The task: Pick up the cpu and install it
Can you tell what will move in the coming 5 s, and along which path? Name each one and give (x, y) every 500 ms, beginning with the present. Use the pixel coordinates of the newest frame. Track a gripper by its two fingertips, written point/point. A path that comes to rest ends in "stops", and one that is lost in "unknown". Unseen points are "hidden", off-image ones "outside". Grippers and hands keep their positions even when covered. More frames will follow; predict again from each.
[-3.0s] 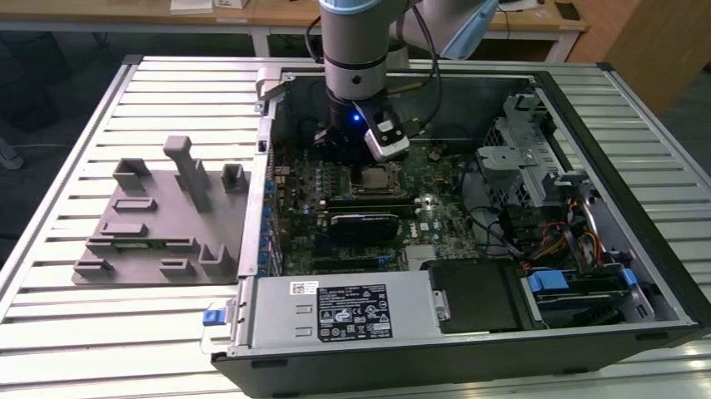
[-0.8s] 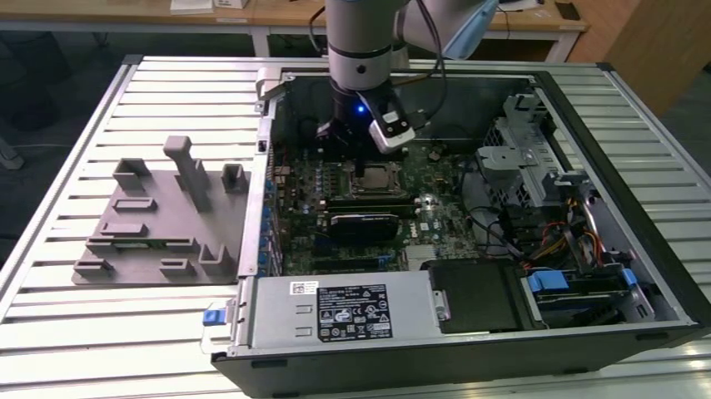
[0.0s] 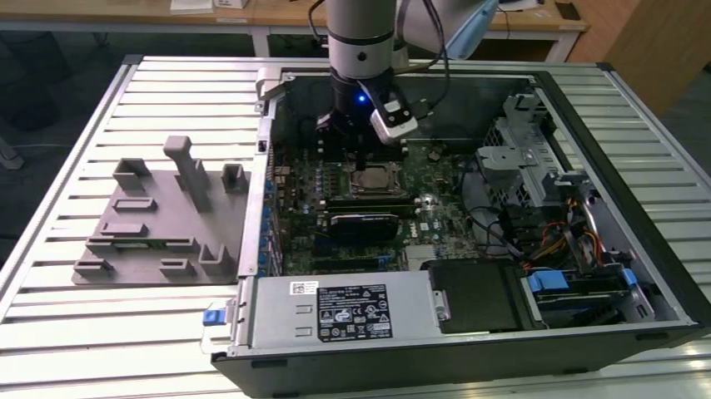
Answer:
gripper: (359, 171)/(358, 171) (362, 171)/(361, 171) (372, 171)/(371, 171) (375, 170)/(374, 170) (375, 168)/(375, 168) (375, 168)/(375, 168) (375, 168)/(375, 168) (373, 168)/(372, 168) (369, 168)/(368, 168) (362, 168)/(361, 168) (354, 168)/(353, 168)

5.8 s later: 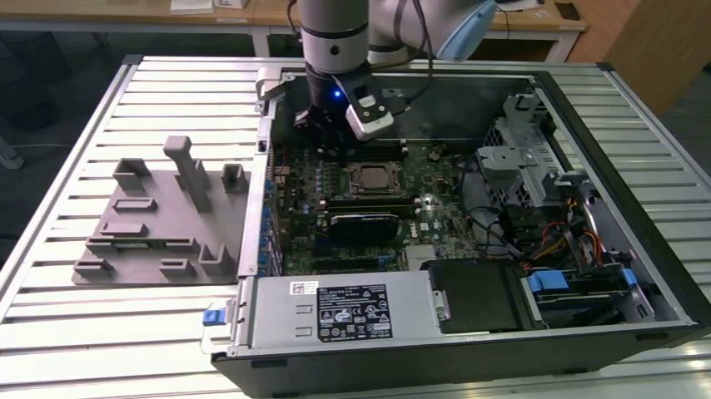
metal CPU socket lever: (340, 152) (340, 152) (340, 152) (340, 152) (340, 152) (340, 152) (340, 152) (342, 151) (348, 150) (355, 149) (364, 154)
gripper: (341, 168)/(341, 168) (340, 166)/(340, 166) (341, 164)/(340, 164) (337, 162)/(336, 162) (335, 157)/(334, 157) (333, 151)/(333, 151) (333, 148)/(332, 148) (333, 147)/(333, 147) (340, 147)/(340, 147) (349, 147)/(349, 147) (349, 147)/(349, 147)

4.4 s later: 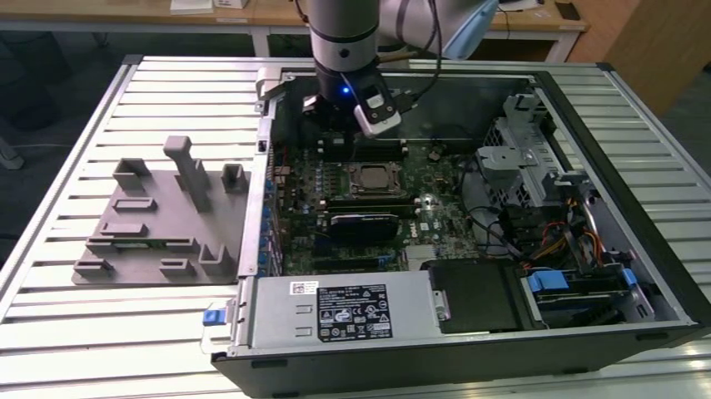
metal CPU socket lever: (353, 149) (362, 153) (368, 155) stops
gripper: (348, 147)/(348, 147) (349, 147)/(349, 147) (352, 147)/(351, 147) (356, 149)/(356, 149) (358, 151)/(358, 151) (360, 154)/(360, 154) (363, 157)/(362, 157) (367, 158)/(366, 158) (369, 159)/(369, 159) stops

